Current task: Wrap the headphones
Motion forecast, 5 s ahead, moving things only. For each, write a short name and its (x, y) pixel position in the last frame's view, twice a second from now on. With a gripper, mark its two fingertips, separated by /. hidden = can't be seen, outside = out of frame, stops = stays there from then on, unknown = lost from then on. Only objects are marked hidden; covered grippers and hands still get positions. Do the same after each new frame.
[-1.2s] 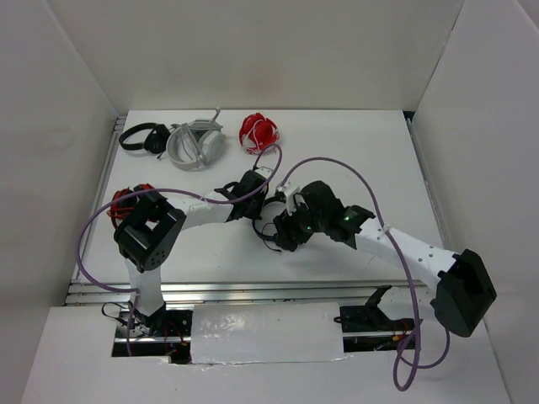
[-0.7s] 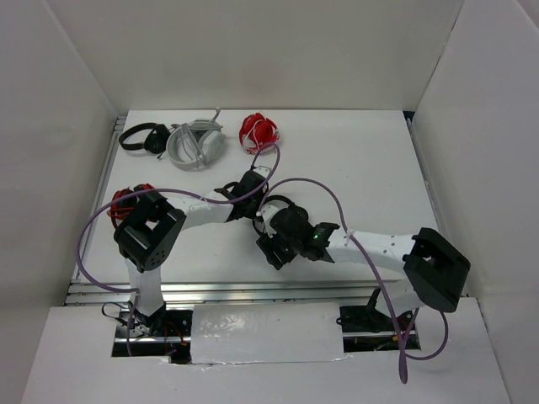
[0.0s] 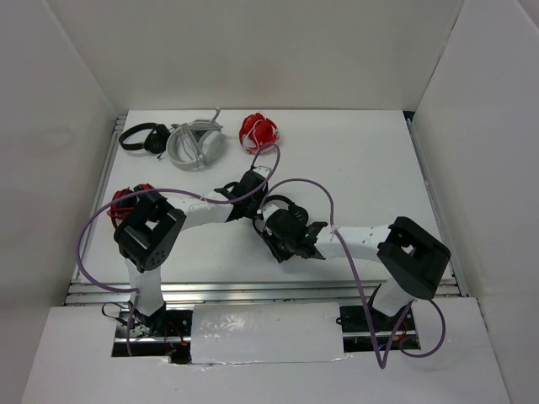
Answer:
robot's left gripper: (256, 211)/(256, 211) (255, 210)/(255, 211) (255, 208)/(255, 208) (254, 207)/(254, 207) (254, 207)/(254, 207) (254, 206)/(255, 206) (254, 206)/(254, 206) (252, 205)/(256, 206) (244, 196)/(267, 203) (198, 167)/(226, 163) (136, 209)/(159, 189)
robot's right gripper: (274, 254)/(280, 249) (282, 245)/(282, 245) (298, 223)/(298, 223) (289, 210)/(290, 210) (288, 206)/(289, 206) (283, 202)/(285, 202) (287, 210)/(292, 208) (283, 204)/(295, 199) (288, 201)/(306, 195) (333, 175)/(359, 186) (362, 180)/(387, 197)

